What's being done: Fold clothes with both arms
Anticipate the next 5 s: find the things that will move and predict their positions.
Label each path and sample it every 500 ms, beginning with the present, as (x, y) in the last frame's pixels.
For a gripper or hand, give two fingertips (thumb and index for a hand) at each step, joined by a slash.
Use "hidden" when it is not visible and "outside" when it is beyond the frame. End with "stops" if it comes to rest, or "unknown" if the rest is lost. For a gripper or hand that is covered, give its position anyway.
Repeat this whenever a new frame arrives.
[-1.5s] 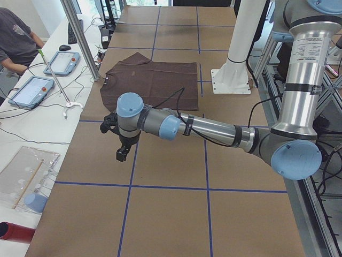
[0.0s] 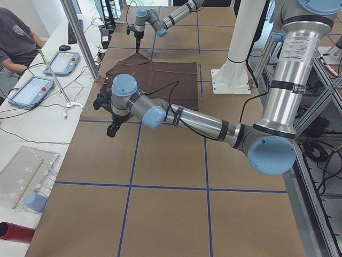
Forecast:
human hand on the right: (40, 47)/(42, 49) (40, 47)/(42, 49) (40, 47)/(42, 49) (40, 47)/(42, 49) (40, 47)/(42, 49) (40, 47)/(42, 49) (40, 47)/(42, 49) (37, 50)/(39, 52) (37, 50)/(39, 52) (41, 45)/(44, 46) (45, 40)/(48, 39)
robot's left gripper: (113, 135)/(123, 121) (113, 135)/(123, 121) (113, 135)/(123, 121) (113, 135)/(123, 121) (112, 135)/(122, 121) (112, 135)/(122, 121) (112, 135)/(122, 121) (112, 134)/(122, 120) (113, 126)/(121, 112) (120, 114)/(124, 101) (117, 118)/(119, 106)
robot's right gripper: (138, 54)/(138, 49) (139, 56)/(139, 51) (138, 57)/(138, 53) (136, 55)/(136, 55) (133, 55)/(133, 55) (134, 62)/(134, 62) (131, 65)/(131, 65) (130, 67)/(130, 65) (135, 63)/(135, 57) (146, 44)/(147, 39) (152, 35)/(152, 30)

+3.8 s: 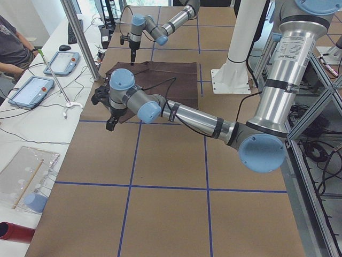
human hand on the right: (35, 52)/(37, 54) (40, 47)/(42, 48) (44, 42)/(47, 42) (49, 37)/(52, 35) (53, 33)/(56, 31) (47, 39)/(50, 38) (42, 45)/(45, 45) (38, 49)/(42, 49) stops
robot's left gripper: (112, 130)/(121, 116) (118, 117)/(124, 104) (118, 116)/(121, 104) (117, 120)/(119, 109) (118, 124)/(120, 113) (118, 126)/(120, 115) (118, 123)/(119, 117) (118, 119)/(118, 118) (119, 106)/(119, 106) (123, 89)/(123, 89) (126, 83)/(126, 83)
robot's right gripper: (132, 67)/(132, 62) (142, 51)/(143, 46) (151, 36)/(151, 31) (153, 36)/(153, 31) stops

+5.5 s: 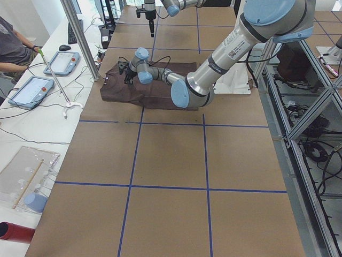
robot's left gripper: (126, 83)/(125, 80) (138, 85)/(137, 74) (154, 88)/(154, 76) (159, 91)/(160, 79) (160, 90)/(160, 78) (160, 89)/(160, 77) (160, 89)/(160, 77) (160, 89)/(160, 77) (160, 90)/(160, 78) (160, 90)/(160, 78) (168, 97)/(166, 85)
robot's right gripper: (153, 38)/(153, 33) (157, 41)/(157, 36) (175, 54)/(177, 49) (195, 64)/(196, 59) (196, 66)/(198, 60) (193, 66)/(195, 60) (194, 67)/(195, 61) (194, 67)/(196, 62) (195, 66)/(196, 64) (195, 65)/(195, 65) (193, 63)/(193, 62)

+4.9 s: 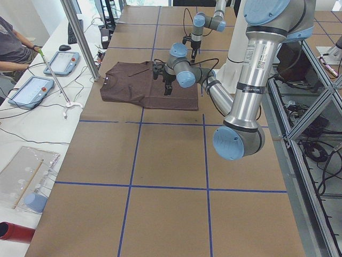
dark brown T-shirt: (151, 85) (151, 85) (151, 85) (151, 85) (151, 85) (151, 85) (151, 85) (151, 85) (151, 83) (157, 82) (164, 82)
robot's left gripper: (166, 96)/(165, 84) (181, 104)/(177, 93) (191, 109)/(185, 99) (196, 112)/(191, 103) (197, 113)/(192, 104) (197, 113)/(193, 106) (196, 111)/(194, 108) (195, 108)/(195, 108) (196, 104)/(196, 104) (210, 92)/(210, 92) (215, 87)/(215, 87)
robot's right gripper: (193, 63)/(193, 63) (192, 61)/(192, 61) (192, 61)/(192, 61) (192, 61)/(192, 61) (191, 61)/(192, 61) (191, 61)/(191, 61) (191, 61)/(191, 61) (191, 61)/(191, 61) (192, 58)/(192, 58) (202, 48)/(202, 48) (206, 43)/(206, 43)

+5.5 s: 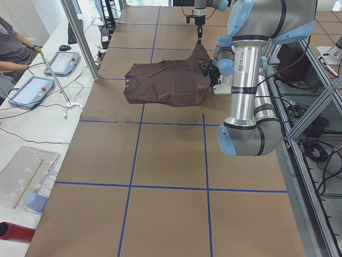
dark brown T-shirt: (170, 81) (158, 83) (154, 84) (151, 84) stops
robot's left gripper: (201, 85)/(201, 85) (173, 86)/(173, 85) (153, 91)/(153, 90) (139, 97)/(139, 97) (130, 101)/(130, 101) (129, 100)/(129, 100) (129, 100)/(129, 97) (131, 99)/(129, 90) (134, 93)/(132, 82) (135, 90)/(133, 80) (135, 89)/(133, 79)
robot's right gripper: (190, 45)/(190, 45) (164, 48)/(164, 48) (146, 49)/(146, 49) (136, 53)/(136, 53) (134, 55)/(134, 55) (134, 55)/(134, 55) (134, 56)/(134, 56) (138, 57)/(139, 52) (156, 58)/(157, 53) (163, 63)/(164, 59) (164, 64)/(164, 60)

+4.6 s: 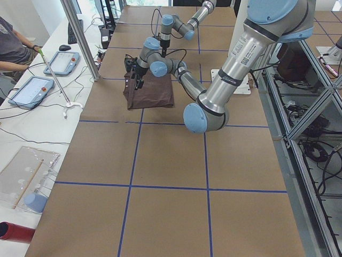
dark brown T-shirt: (150, 84) (150, 84) (150, 83) (160, 79) (173, 73) (177, 71) stops
robot's left gripper: (135, 90)/(133, 80) (135, 89)/(133, 79) (136, 89)/(133, 78) (136, 87)/(133, 76) (139, 84)/(136, 73) (151, 84)/(148, 73) (180, 89)/(174, 80) (184, 93)/(178, 86) (181, 95)/(176, 89) (178, 94)/(177, 93) (175, 93)/(174, 93)
robot's right gripper: (163, 64)/(164, 59) (164, 64)/(164, 61) (165, 61)/(165, 61) (180, 54)/(180, 54) (205, 55)/(205, 55) (204, 55)/(203, 53) (186, 45)/(187, 42) (182, 41)/(183, 40) stops

